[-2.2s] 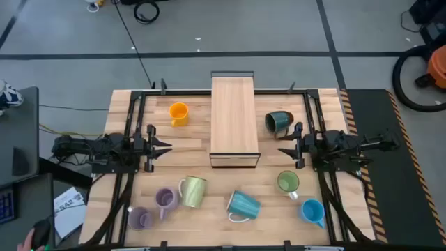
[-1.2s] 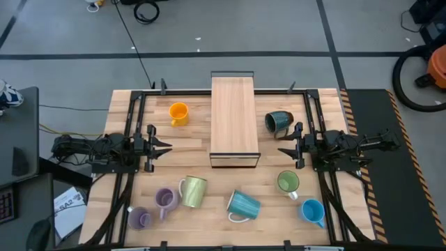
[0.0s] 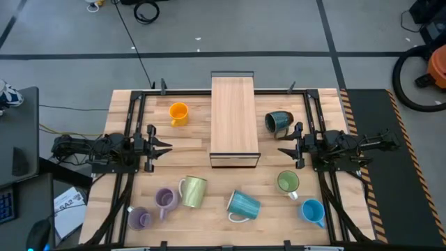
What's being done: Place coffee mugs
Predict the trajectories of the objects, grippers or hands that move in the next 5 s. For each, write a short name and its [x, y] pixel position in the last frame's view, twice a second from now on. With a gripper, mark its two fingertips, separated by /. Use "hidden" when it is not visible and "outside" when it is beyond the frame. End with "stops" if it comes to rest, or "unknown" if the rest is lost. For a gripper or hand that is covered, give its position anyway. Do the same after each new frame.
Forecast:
robot's left gripper: [173, 146]/[172, 149] [171, 135]/[171, 139] [164, 122]/[166, 131] [159, 110]/[164, 116] [157, 101]/[165, 106] [160, 104]/[168, 108] [163, 107]/[171, 110] [167, 116]/[175, 120] [168, 121]/[176, 124] stops

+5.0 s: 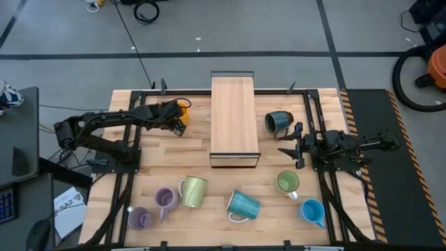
yellow mug: [179, 114] [179, 114] [179, 111] [179, 103] [181, 86] [183, 64] [199, 68] [215, 71] [220, 76] stops
robot's left gripper: [171, 121]/[174, 123] [172, 121]/[174, 122] [172, 119]/[174, 120] [170, 114]/[172, 115] [170, 90]/[173, 92] [173, 73]/[175, 75] [197, 68]/[199, 70] [205, 74]/[207, 77] [208, 78]/[209, 81] stops

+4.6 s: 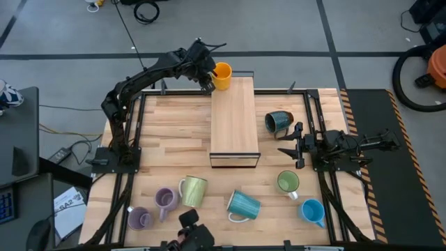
robot's left gripper: [209, 78]/[211, 80] [209, 75]/[211, 78] [210, 73]/[213, 78] [206, 70]/[210, 77] [192, 88]/[195, 95] [187, 112]/[189, 120] [192, 123]/[194, 131] stops
robot's right gripper: [277, 148]/[277, 139] [277, 148]/[277, 139] [277, 148]/[277, 139] [277, 148]/[277, 139] [282, 141]/[281, 133] [281, 137]/[283, 130] [281, 142]/[285, 136] [281, 141]/[286, 136] [278, 141]/[283, 136] [275, 141]/[280, 136] [273, 140]/[278, 135]

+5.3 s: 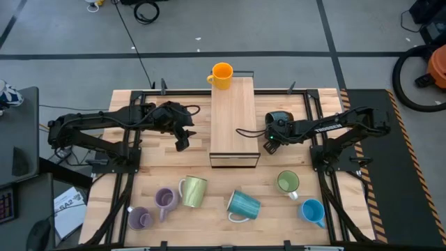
dark teal mug: [279, 123] [277, 122] [275, 122] [274, 119] [274, 114] [273, 108] [275, 107] [277, 111] [278, 110] [280, 110] [282, 111]
robot's right gripper: [273, 139]/[277, 136] [275, 138]/[276, 137] [273, 139]/[274, 138] [272, 137]/[273, 136] [272, 128]/[273, 127] [270, 117]/[270, 117] [272, 121]/[273, 120] stops

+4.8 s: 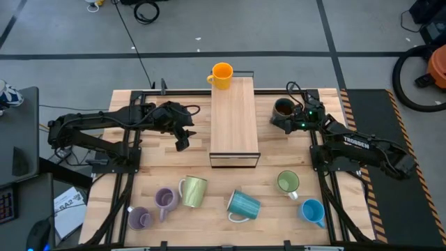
dark teal mug: [283, 111] [282, 110] [282, 110] [282, 110] [282, 110] [282, 110] [282, 110] [282, 110] [282, 110] [283, 108] [283, 101]
robot's right gripper: [273, 123]/[275, 122] [273, 125]/[274, 124] [271, 123]/[270, 122] [277, 112]/[273, 108] [275, 104]/[273, 98] [274, 101]/[277, 94] [281, 117]/[285, 108] [281, 119]/[284, 111] [282, 119]/[283, 114] [283, 118]/[283, 117] [286, 110]/[286, 109]

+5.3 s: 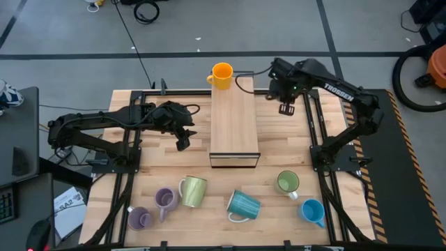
dark teal mug: [282, 91] [270, 88] [256, 97] [251, 102] [249, 102] [246, 102] [242, 97] [239, 89] [240, 86] [243, 83] [246, 80]
robot's right gripper: [284, 100]/[284, 99] [272, 98]/[272, 97] [259, 108]/[259, 107] [255, 112]/[255, 111] [255, 113]/[255, 110] [253, 113]/[252, 107] [250, 107]/[249, 101] [248, 93]/[248, 87] [246, 96]/[246, 90] [245, 92]/[245, 90] [247, 86]/[247, 84]

